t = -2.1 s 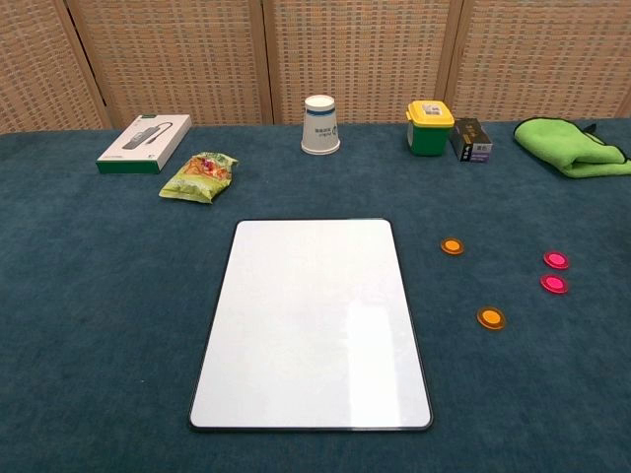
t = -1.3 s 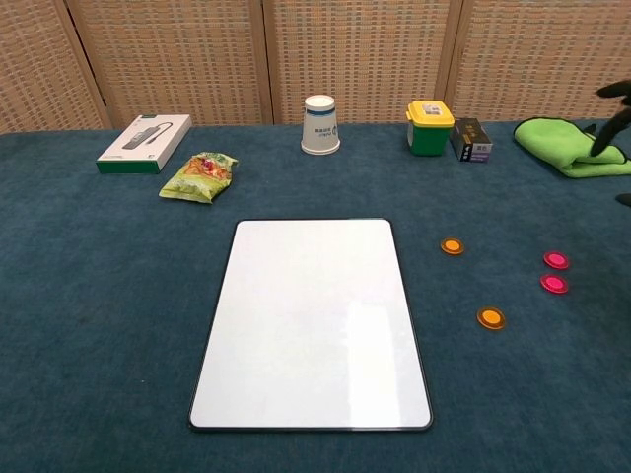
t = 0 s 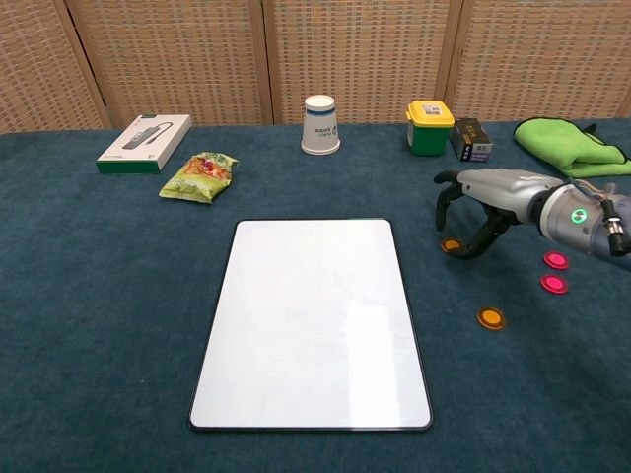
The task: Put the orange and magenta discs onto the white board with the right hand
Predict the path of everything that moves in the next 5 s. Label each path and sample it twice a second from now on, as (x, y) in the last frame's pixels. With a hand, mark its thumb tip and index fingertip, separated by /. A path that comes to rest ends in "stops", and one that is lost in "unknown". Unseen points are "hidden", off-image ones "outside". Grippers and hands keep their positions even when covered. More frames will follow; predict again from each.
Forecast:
orange disc: (452, 246) (454, 250) (436, 241) (338, 228) (304, 258) stops
right hand: (450, 252)/(440, 229) (458, 260)/(455, 239) (441, 252)/(438, 232) (343, 239)/(340, 218) (317, 252)/(293, 186) (471, 230)/(457, 198) (545, 261)/(531, 229) (552, 264)/(539, 234) (552, 268)/(540, 239) (553, 272)/(543, 244) (547, 270)/(544, 249)

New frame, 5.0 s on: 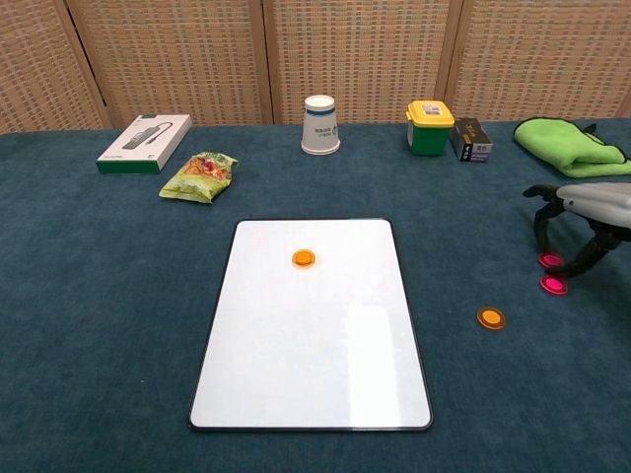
magenta disc: (551, 260) (470, 227) (384, 228) (363, 249) (358, 253) stops
magenta disc: (554, 284) (554, 284) (554, 284) (554, 284) (554, 284) (554, 284) (554, 284) (554, 284) (554, 284) (554, 285) (520, 267)
right hand: (547, 270)/(544, 249) (467, 238)/(462, 217) (381, 240)/(377, 219) (365, 259)/(349, 217) (430, 250)/(405, 199) (521, 259)/(506, 232) (555, 280)/(541, 256) (561, 290)/(546, 265) (560, 296)/(546, 272) (556, 297)/(545, 274) (523, 279)/(514, 256)

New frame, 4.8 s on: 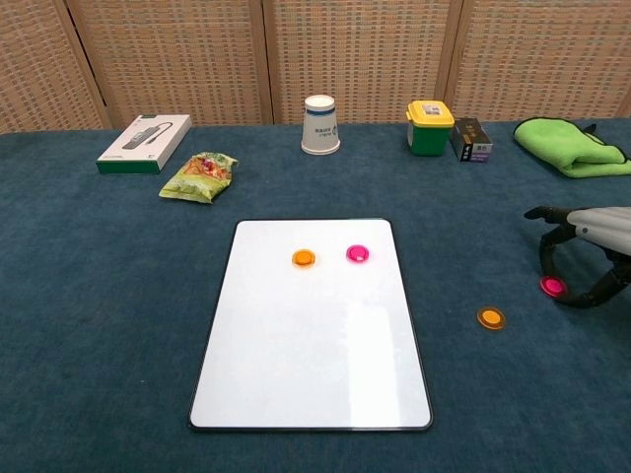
magenta disc: (553, 287) (470, 238) (402, 250) (373, 268) (373, 279) stops
orange disc: (491, 317) (491, 317) (491, 317) (491, 317) (491, 317) (491, 317) (491, 317) (491, 317) (491, 317) (487, 315) (463, 292)
right hand: (556, 299)/(547, 275) (474, 250)/(465, 228) (406, 263)/(398, 241) (379, 279)/(368, 253) (385, 281)/(365, 245) (448, 295)/(430, 261) (489, 316)/(474, 287) (491, 325)/(477, 298) (491, 329)/(477, 302) (488, 328)/(475, 303) (465, 305)/(452, 283)

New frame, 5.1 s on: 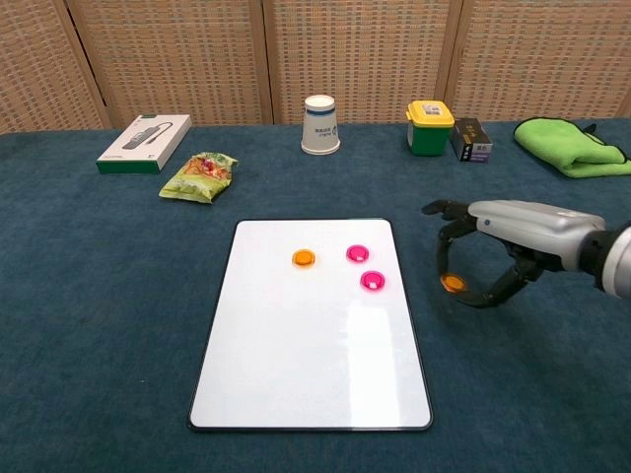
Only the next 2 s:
orange disc: (454, 283) (348, 264) (328, 278) (329, 284) (329, 286)
right hand: (456, 296)/(443, 274) (348, 278)/(337, 257) (326, 291)/(318, 271) (330, 302)/(318, 273) (329, 271)/(314, 236)

